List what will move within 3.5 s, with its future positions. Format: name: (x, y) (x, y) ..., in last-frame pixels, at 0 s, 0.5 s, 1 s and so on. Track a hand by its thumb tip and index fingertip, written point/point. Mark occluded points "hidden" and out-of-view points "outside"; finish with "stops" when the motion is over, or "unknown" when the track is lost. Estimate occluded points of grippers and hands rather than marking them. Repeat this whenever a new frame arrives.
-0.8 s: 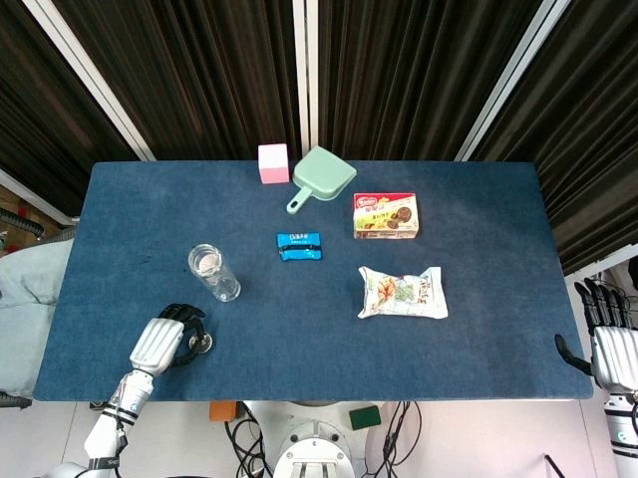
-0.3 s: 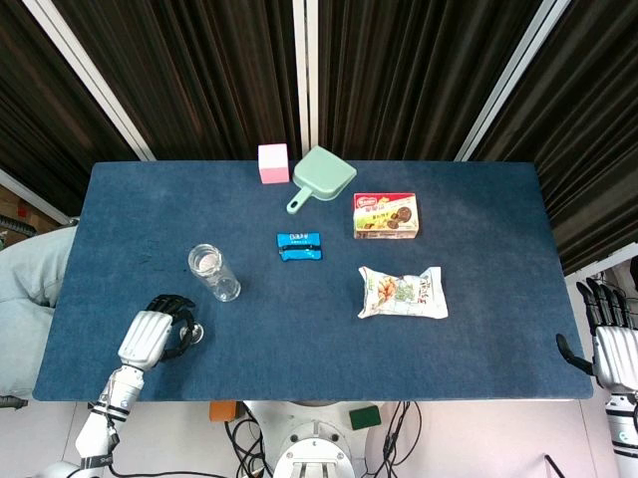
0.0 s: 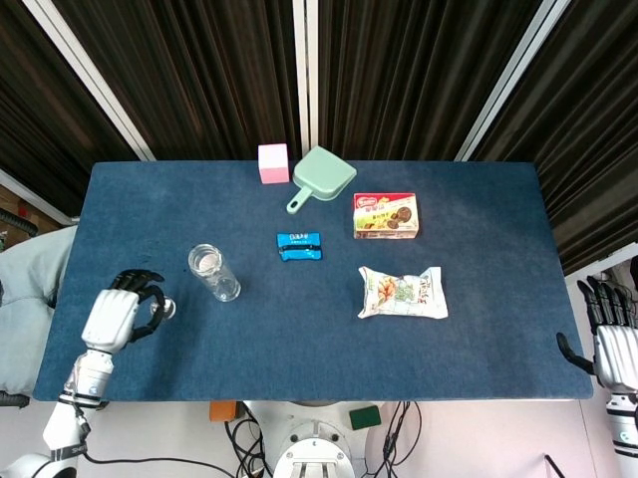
small round metal tea strainer: (163, 308) (132, 252) (185, 250) (194, 254) (201, 257) (204, 258) stops
left robot hand: (159, 312)/(161, 303) (128, 255)/(130, 247) (182, 252)/(185, 244) (190, 255)/(193, 247) (196, 257)/(199, 250) (199, 257)/(202, 250) (199, 257)/(202, 250) (197, 258)/(207, 222)

